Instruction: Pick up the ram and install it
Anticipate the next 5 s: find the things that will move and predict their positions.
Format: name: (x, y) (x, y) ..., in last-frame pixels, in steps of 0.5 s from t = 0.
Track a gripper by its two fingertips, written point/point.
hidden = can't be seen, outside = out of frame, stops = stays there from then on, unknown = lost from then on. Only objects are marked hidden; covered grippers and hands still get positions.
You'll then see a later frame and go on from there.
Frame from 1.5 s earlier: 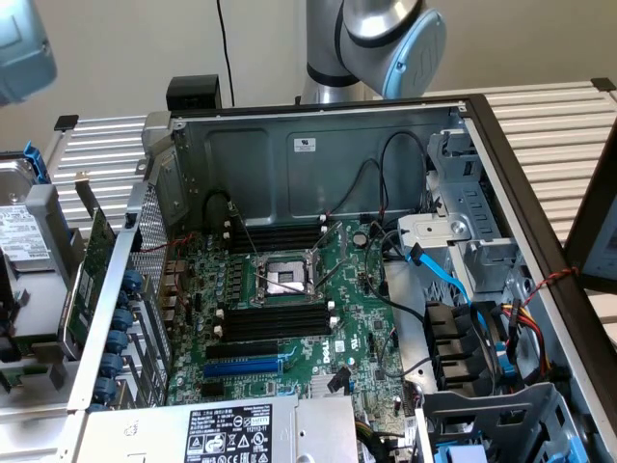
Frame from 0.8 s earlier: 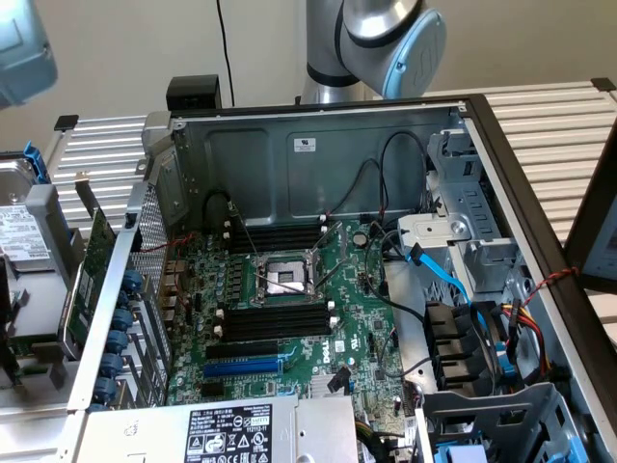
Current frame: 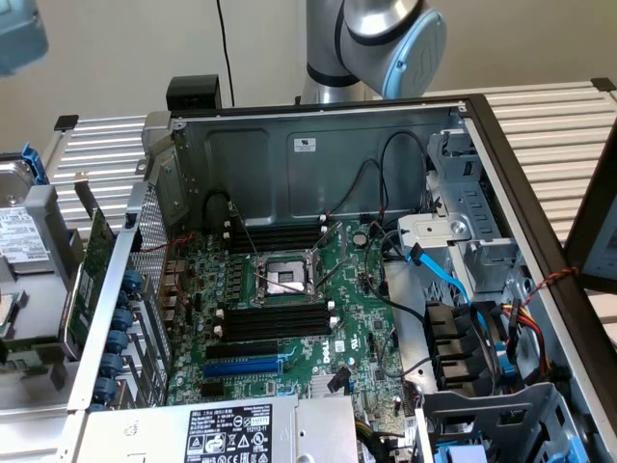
green RAM stick: (2, 362) (1, 344) (1, 327) (1, 309) (0, 292) (0, 269) (2, 247) (7, 224) (17, 200) (35, 187) (55, 177)
black two-finger gripper: (1, 361)/(4, 354) outside outside outside outside (3, 263)/(6, 258) (8, 246)/(10, 241) (17, 223)/(20, 217) (28, 198)/(31, 192) (48, 185)/(51, 179) (71, 175)/(73, 169)

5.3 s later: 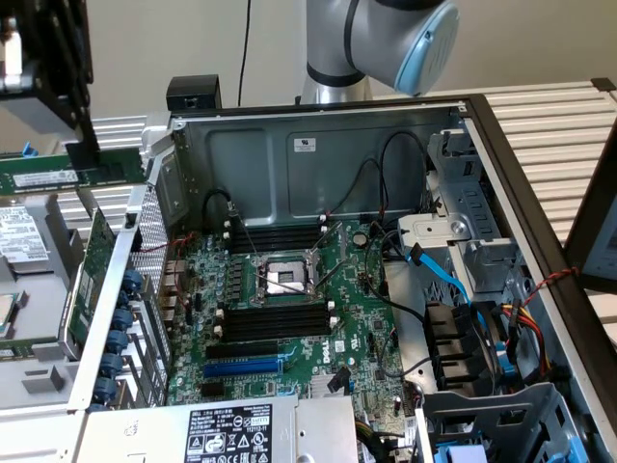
green RAM stick: (67, 172) (93, 170) (118, 168) (144, 166) (169, 164) (192, 162) (216, 160) (240, 158) (253, 157) (259, 156) (266, 155)
black two-finger gripper: (85, 169)/(87, 163) (111, 167)/(113, 161) (137, 165)/(139, 159) (163, 163)/(165, 157) (189, 161)/(191, 155) (214, 159)/(215, 153) (238, 158)/(239, 152) (263, 156)/(263, 150) (276, 155)/(276, 149) (282, 154)/(282, 148) (287, 153)/(287, 147)

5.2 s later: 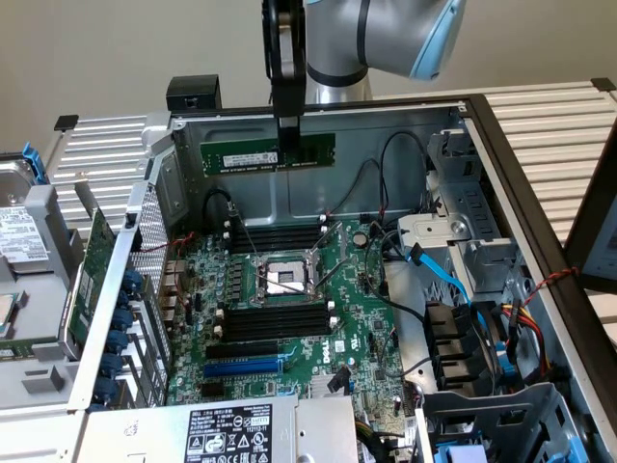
green RAM stick: (268, 154) (271, 153) (273, 151) (275, 149) (276, 149) (276, 151) (276, 153) (276, 154) (274, 160) (273, 168) (273, 172)
black two-finger gripper: (289, 152)/(289, 147) (292, 150)/(292, 145) (294, 148)/(294, 142) (296, 146)/(296, 140) (297, 145)/(297, 139) (296, 147)/(296, 141) (296, 149)/(296, 143) (295, 152)/(295, 146) (294, 158)/(294, 152) (292, 166)/(292, 160) (292, 170)/(292, 164)

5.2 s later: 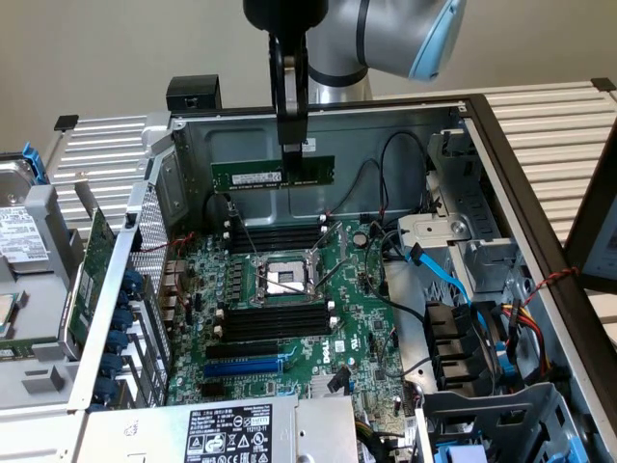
green RAM stick: (273, 174) (273, 182) (273, 190) (273, 199) (274, 207) (273, 216) (272, 225) (271, 233) (271, 238) (272, 242) (272, 245)
black two-finger gripper: (292, 172)/(292, 166) (292, 180)/(292, 174) (292, 188)/(292, 183) (291, 197)/(291, 191) (291, 205)/(291, 199) (290, 214)/(290, 208) (289, 223)/(289, 217) (288, 232)/(288, 227) (288, 236)/(288, 230) (288, 240)/(288, 234) (288, 243)/(288, 238)

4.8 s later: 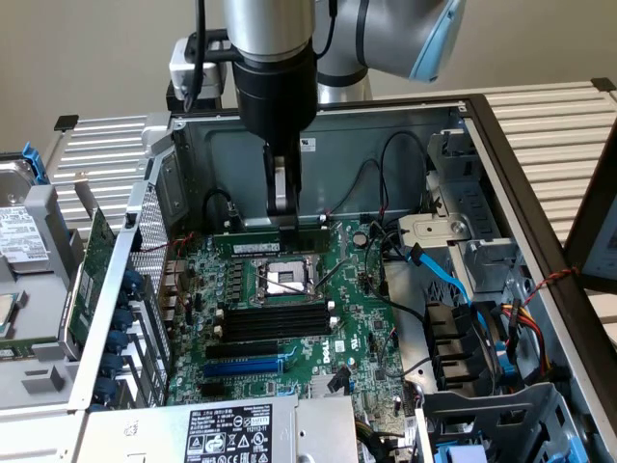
green RAM stick: (272, 244) (272, 247) (272, 250) (272, 256) (272, 263) (272, 268) (273, 274) (273, 279) (273, 285) (273, 290) (273, 294)
black two-finger gripper: (288, 242)/(288, 236) (288, 245)/(288, 239) (288, 248)/(288, 243) (288, 254)/(288, 248) (288, 261)/(288, 255) (289, 266)/(289, 261) (289, 272)/(289, 266) (289, 278)/(289, 272) (289, 284)/(289, 278) (289, 289)/(289, 284) (289, 293)/(289, 287)

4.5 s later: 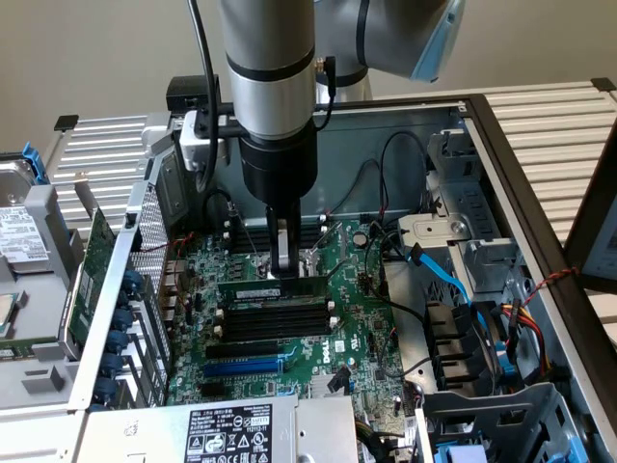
green RAM stick: (273, 290) (273, 294) (273, 298) (273, 300) (273, 302) (273, 304) (273, 306) (273, 308) stops
black two-finger gripper: (289, 289)/(289, 284) (289, 293)/(289, 287) (289, 297)/(289, 291) (289, 299)/(289, 293) (289, 301)/(289, 295) (289, 303)/(289, 297) (290, 305)/(290, 299) (290, 306)/(290, 300) stops

